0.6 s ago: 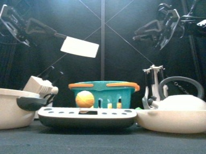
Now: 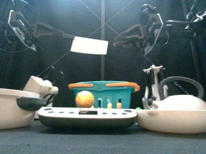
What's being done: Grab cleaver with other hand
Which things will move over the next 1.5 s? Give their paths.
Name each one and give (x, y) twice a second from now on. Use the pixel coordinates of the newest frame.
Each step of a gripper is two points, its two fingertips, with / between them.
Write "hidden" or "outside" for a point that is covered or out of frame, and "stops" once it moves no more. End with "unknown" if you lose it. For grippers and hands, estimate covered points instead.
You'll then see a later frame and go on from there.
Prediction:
white toy cleaver with black handle: (87, 44) (88, 47) (91, 50) (91, 55)
left gripper: (64, 34)/(63, 36) (66, 35)/(65, 38) (69, 40)/(68, 43) (67, 54)/(67, 59)
right gripper: (115, 39)/(113, 45) (104, 43)/(106, 48) (104, 49)/(105, 50) (102, 47)/(104, 48)

